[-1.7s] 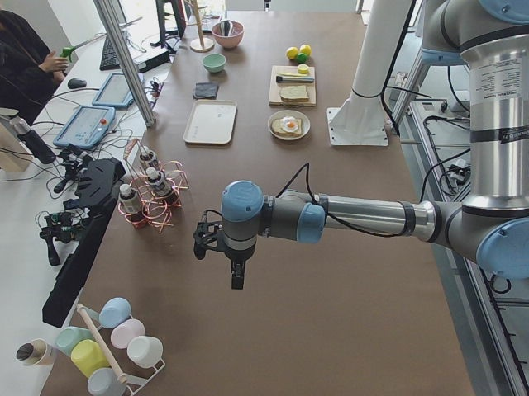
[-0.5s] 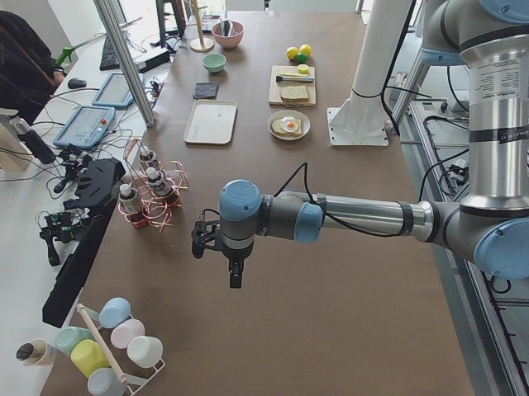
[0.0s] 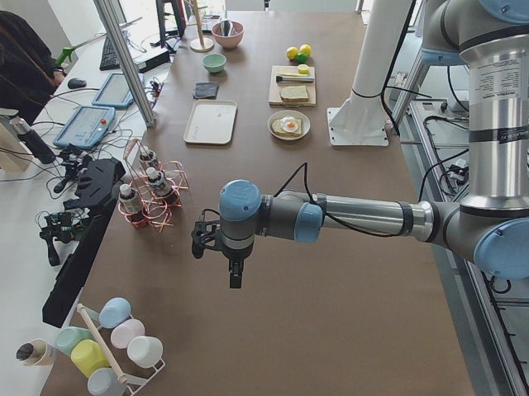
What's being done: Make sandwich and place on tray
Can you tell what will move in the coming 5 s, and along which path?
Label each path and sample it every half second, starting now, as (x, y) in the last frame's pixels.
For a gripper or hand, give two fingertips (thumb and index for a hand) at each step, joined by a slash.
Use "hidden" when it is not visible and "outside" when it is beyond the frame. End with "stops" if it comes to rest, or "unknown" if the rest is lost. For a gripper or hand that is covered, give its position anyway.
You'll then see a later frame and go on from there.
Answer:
robot's right gripper: (268, 6)/(269, 0) (268, 6)/(269, 0) (267, 6)/(269, 0) (268, 7)/(269, 0) (268, 6)/(269, 0) (267, 6)/outside (265, 6)/outside (265, 7)/(266, 0) (264, 8)/(264, 2) (257, 13)/(256, 6) (252, 33)/(253, 27)

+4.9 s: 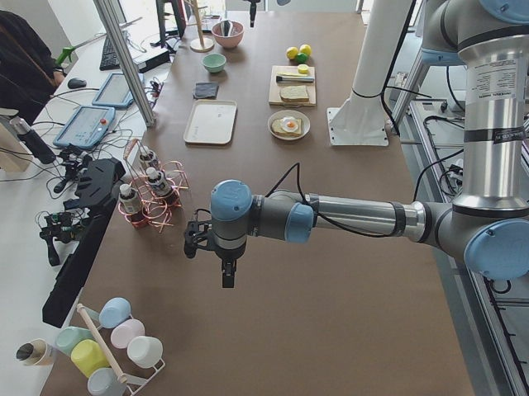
robot's right gripper: (252, 30)/(253, 24) (257, 54)/(257, 47) (272, 73)/(272, 65) (283, 81)/(282, 74) (289, 85)/(288, 78) (291, 90)/(290, 83) (291, 91)/(290, 85) (292, 91)/(291, 86) (291, 89)/(291, 89) (290, 81)/(290, 81) (288, 74)/(288, 74)

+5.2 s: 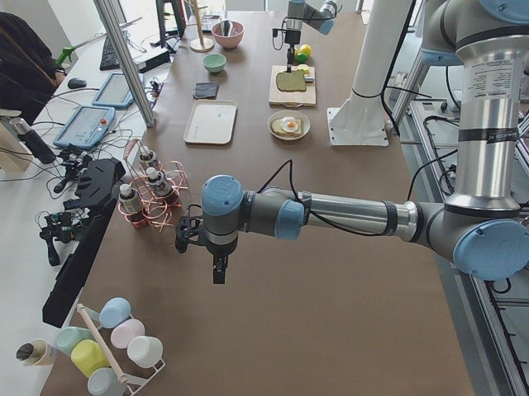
plain bread slice: (291, 81) (287, 86) (288, 95) (290, 106) (290, 112) (287, 115) (285, 118) stops
robot's right gripper: (288, 74)/(288, 74) (283, 82)/(283, 82) (284, 94)/(284, 94) (289, 102)/(289, 103) (287, 106)/(287, 106) (284, 107)/(284, 108) (283, 111)/(283, 111) (284, 114)/(285, 114) (284, 114)/(284, 114) (283, 113)/(283, 114) (281, 107)/(282, 109)

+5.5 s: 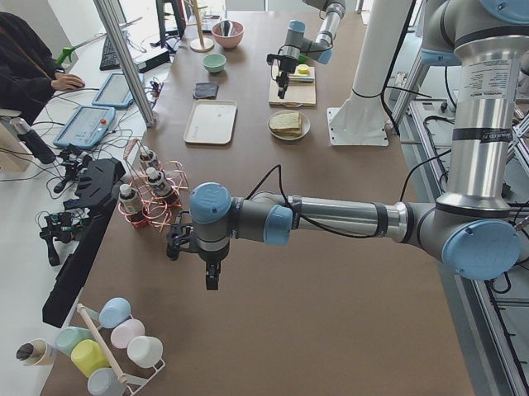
robot's left gripper: (214, 285)/(217, 255) (206, 262)/(211, 233) (202, 226)/(214, 201) (216, 203)/(220, 179) (236, 176)/(240, 155) (256, 146)/(258, 126) (278, 135)/(282, 117) (281, 132)/(284, 114) (278, 135)/(281, 117) (277, 140)/(280, 123) (279, 143)/(282, 126)
robot's right gripper: (279, 99)/(281, 101) (271, 81)/(274, 82) (267, 69)/(271, 69) (264, 51)/(268, 51) (268, 33)/(271, 32) (271, 23)/(273, 21) (273, 18)/(275, 16) (273, 19)/(274, 15) (274, 14)/(275, 7) (276, 1)/outside outside

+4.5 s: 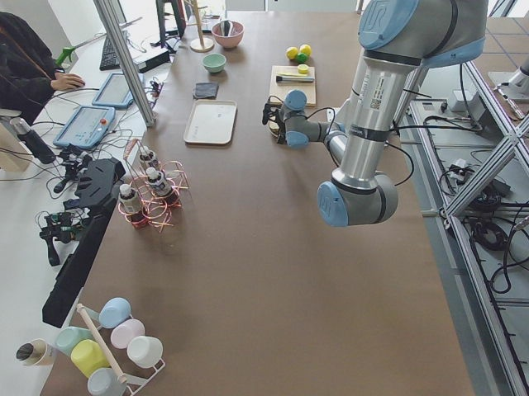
human hand: (74, 78)/(84, 83) (74, 78)/(84, 83) (70, 75)/(80, 80) (66, 70)/(75, 75) (62, 67)/(70, 71) outside outside outside outside outside outside
robot's left gripper: (277, 141)/(280, 123) (279, 143)/(282, 126) (280, 142)/(282, 129) (283, 142)/(285, 129) (284, 141)/(285, 133) (287, 142)/(288, 135) (287, 142)/(289, 135) (287, 141)/(288, 137) (287, 142)/(288, 138) (287, 138)/(287, 137) (283, 135)/(283, 134)

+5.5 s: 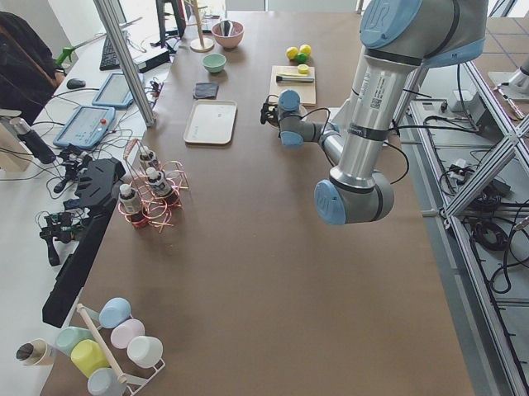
plain bread slice: (279, 115) (268, 105) (257, 96) (228, 96) (211, 100) (206, 104) (201, 108) (202, 110) (203, 111) (203, 114) (204, 116)
round white plate: (285, 116) (274, 107) (262, 98) (233, 98) (216, 102) (211, 106) (206, 111) (206, 113) (207, 114) (207, 116) (208, 119)
robot's left gripper: (281, 131)/(281, 130) (272, 120)/(272, 120) (257, 113)/(257, 112) (235, 112)/(235, 111) (216, 117)/(216, 117) (209, 120)/(209, 120) (210, 126)/(210, 126) (211, 128)/(211, 127) (211, 128)/(211, 128) (212, 132)/(211, 127) (211, 134)/(208, 117)

